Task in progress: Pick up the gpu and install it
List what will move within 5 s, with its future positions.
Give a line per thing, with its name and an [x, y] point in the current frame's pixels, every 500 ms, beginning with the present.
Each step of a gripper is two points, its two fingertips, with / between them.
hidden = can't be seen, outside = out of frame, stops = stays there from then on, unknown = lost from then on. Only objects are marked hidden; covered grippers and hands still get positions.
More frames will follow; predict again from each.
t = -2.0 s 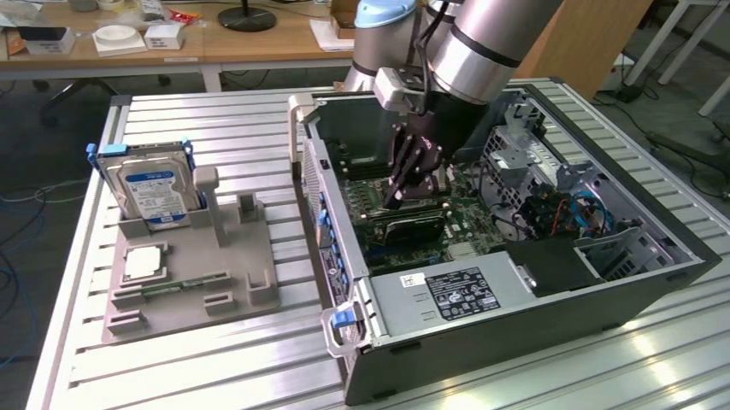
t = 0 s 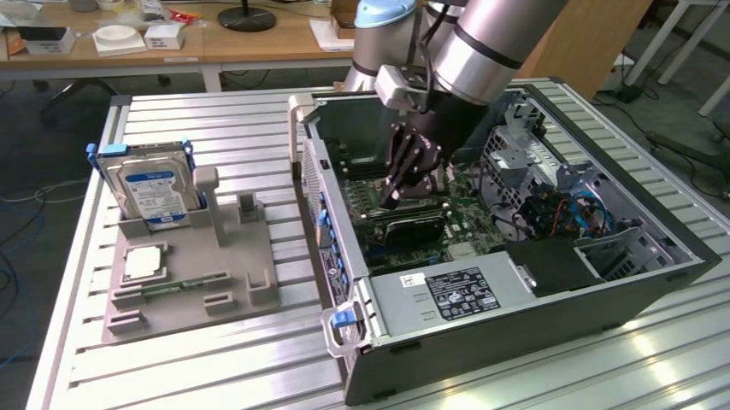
gripper: [386, 207]/[386, 207] [378, 206]/[378, 207] [373, 207]/[373, 207] [373, 208]/[373, 208] [368, 209]/[368, 210] [363, 207]/[363, 207] [356, 207]/[356, 207] [352, 206]/[352, 206] [350, 205]/[350, 205] stops

